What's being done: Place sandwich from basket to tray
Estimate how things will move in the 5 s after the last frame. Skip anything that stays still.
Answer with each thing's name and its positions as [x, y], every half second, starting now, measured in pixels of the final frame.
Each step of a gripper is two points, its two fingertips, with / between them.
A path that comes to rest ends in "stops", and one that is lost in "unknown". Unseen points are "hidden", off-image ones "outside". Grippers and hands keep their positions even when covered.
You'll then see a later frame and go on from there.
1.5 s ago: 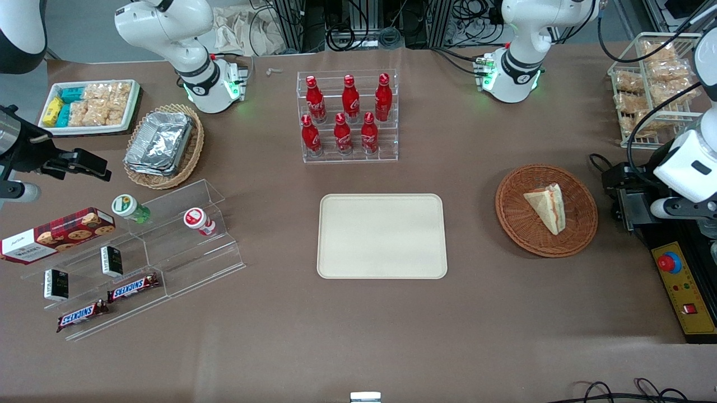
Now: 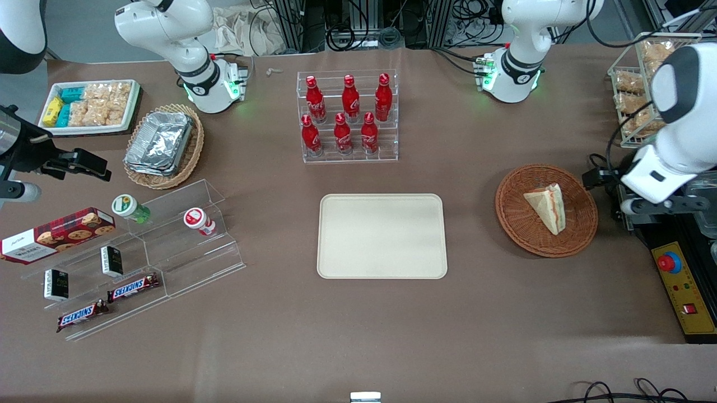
triangular sandwich: [547, 207] [547, 207] [547, 207] [547, 207] [547, 207] [547, 207] [549, 209] [571, 206] [563, 205] [549, 204] [537, 204]
gripper: [590, 187]/[631, 184] [565, 188]/[600, 181] [551, 194]/[581, 182] [546, 200]/[574, 185] [543, 199]/[569, 184] [543, 200]/[562, 188] [550, 198]/[555, 195] [575, 192]/[579, 189] [597, 186]/[602, 183] [587, 184]/[593, 183] [539, 187]/[545, 187]

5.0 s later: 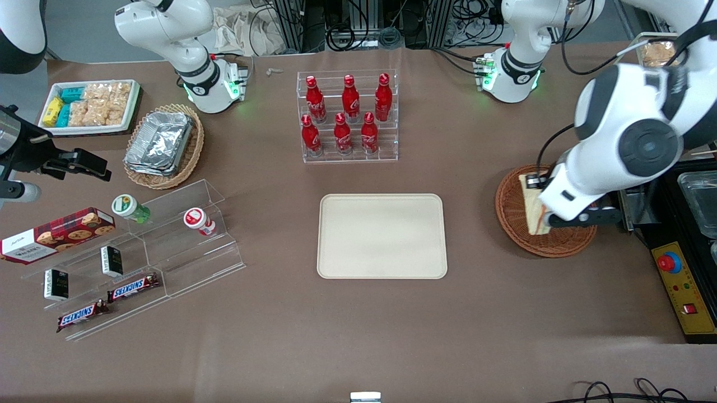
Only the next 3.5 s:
triangular sandwich: [537, 204] hidden hidden hidden hidden [429, 236] stops
gripper: [542, 187]/[548, 186] [491, 198]/[496, 198] [451, 204]/[456, 203] [434, 217]/[438, 216] [430, 224]/[436, 223] [428, 232]/[455, 226] [476, 228]/[511, 218] [544, 217]/[584, 210]

